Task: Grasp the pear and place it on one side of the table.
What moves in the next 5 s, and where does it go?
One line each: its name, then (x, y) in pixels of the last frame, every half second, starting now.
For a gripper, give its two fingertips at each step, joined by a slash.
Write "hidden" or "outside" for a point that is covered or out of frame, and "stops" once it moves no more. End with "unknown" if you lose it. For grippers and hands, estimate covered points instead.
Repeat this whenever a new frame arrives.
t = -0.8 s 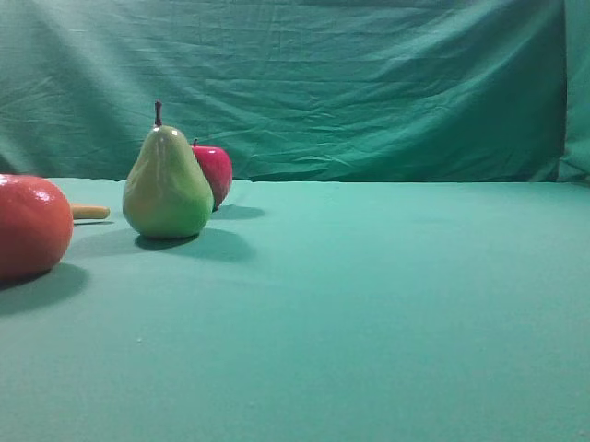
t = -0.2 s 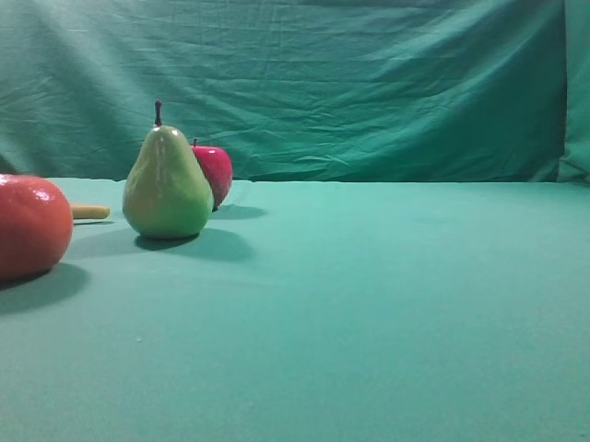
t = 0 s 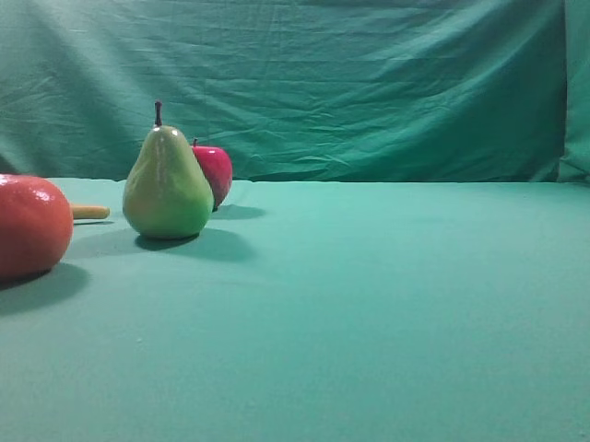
green pear: (168, 188) (168, 188) (168, 188) (168, 188) (168, 188) (168, 188) (169, 187) (248, 121) (414, 115) (543, 184) (542, 192)
black robot gripper: outside outside outside outside outside (126, 118)/(230, 108) (127, 163)/(216, 144) (210, 130)/(285, 110) (376, 124)/(455, 104) (495, 178)/(582, 158) (480, 142)/(573, 133)

